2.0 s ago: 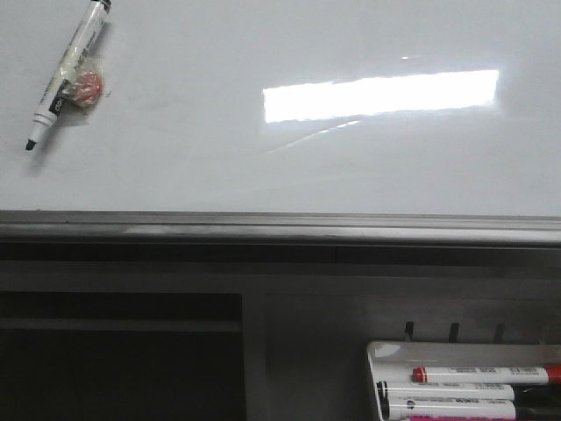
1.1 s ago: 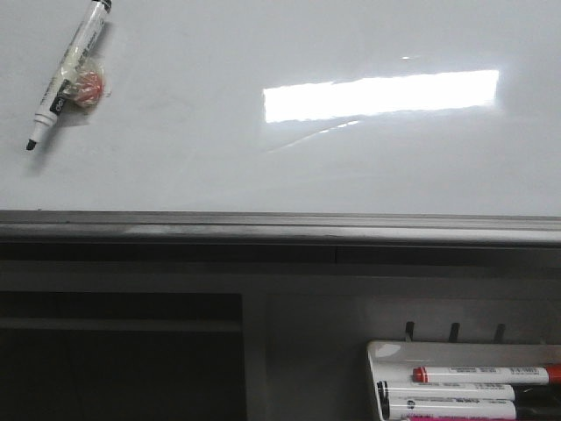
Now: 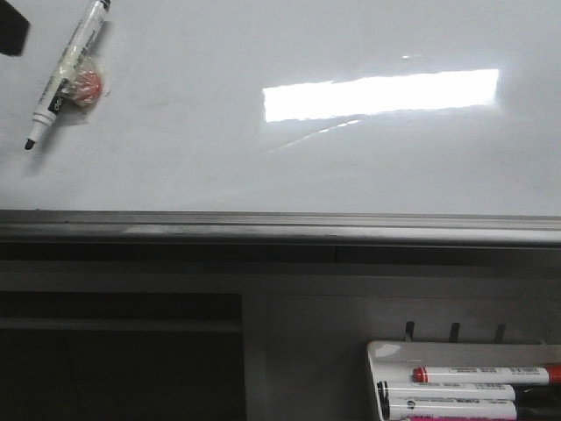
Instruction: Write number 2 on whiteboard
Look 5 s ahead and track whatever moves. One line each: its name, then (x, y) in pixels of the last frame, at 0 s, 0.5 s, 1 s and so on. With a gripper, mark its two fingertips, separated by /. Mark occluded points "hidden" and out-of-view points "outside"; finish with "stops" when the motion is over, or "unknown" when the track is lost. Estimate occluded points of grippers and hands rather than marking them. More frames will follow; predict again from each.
black whiteboard marker with taped red magnet: (70, 72) (71, 68) (95, 47) (134, 104) (163, 139) (170, 162) (191, 136) (170, 92) (167, 81) (177, 71) (160, 75)
left gripper: (23, 42)/(0, 39) (70, 143)/(47, 118) (77, 123)/(58, 95) (31, 203)/(22, 155) (48, 224)/(46, 172) (72, 221)/(73, 175) (93, 203)/(91, 155) (76, 176)/(74, 123) (88, 169)/(84, 112) (91, 169)/(86, 112) (90, 76)/(69, 49)
right gripper: outside outside outside outside outside outside (180, 81)/(219, 70) (238, 118)/(235, 74) (185, 70)/(202, 44) (205, 56)/(215, 32) (191, 58)/(202, 32)

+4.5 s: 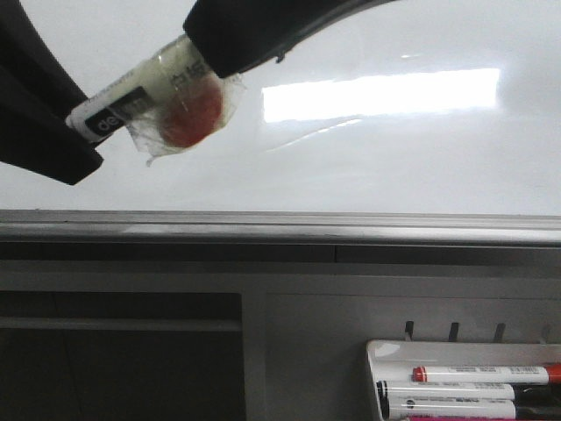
black whiteboard marker with taped red magnet: (177, 71) (160, 75) (228, 27) (259, 35) (272, 68) (312, 65) (312, 110) (290, 145) (428, 111) hidden hidden
left gripper: (91, 169)/(86, 112) (90, 75)/(68, 48) outside outside outside outside outside outside outside outside outside
right gripper: (205, 56)/(215, 32) (191, 58)/(202, 32) (258, 17)/(255, 9) (280, 32)/(272, 21) (285, 68)/(277, 49) (327, 64)/(319, 45) (327, 108)/(318, 89) (305, 143)/(295, 124) (448, 105)/(438, 87) outside outside

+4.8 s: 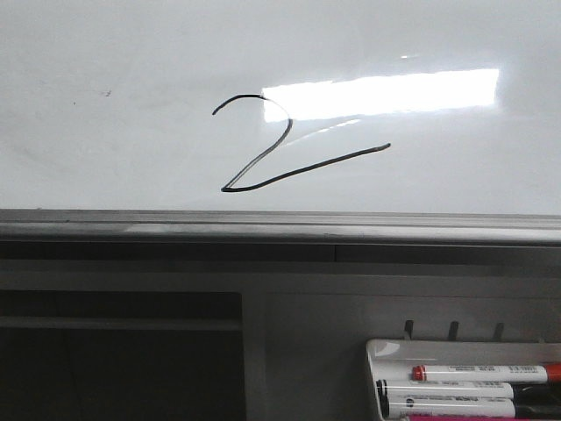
black whiteboard marker with taped red magnet: hidden hidden hidden hidden hidden hidden hidden (116, 90) (134, 66) (155, 85) (167, 105)
left gripper: outside outside outside outside outside outside outside (137, 140)/(102, 116) (156, 118)/(118, 98) (180, 108)/(134, 96) (197, 103)/(141, 98)

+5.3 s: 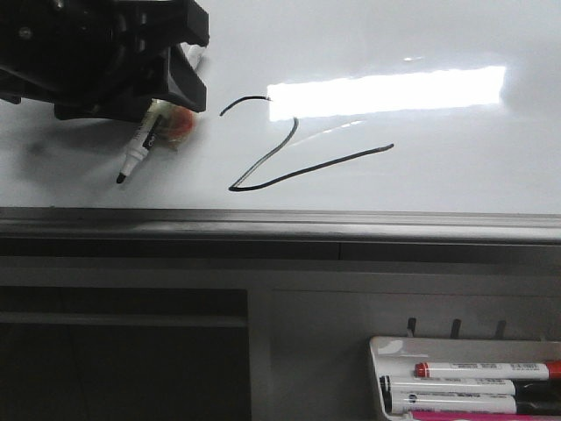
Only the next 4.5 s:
black whiteboard marker with taped red magnet: (167, 105) (164, 106) (162, 106) (162, 106) (162, 106) (162, 106) (162, 106) (162, 106) (159, 106) (154, 107)

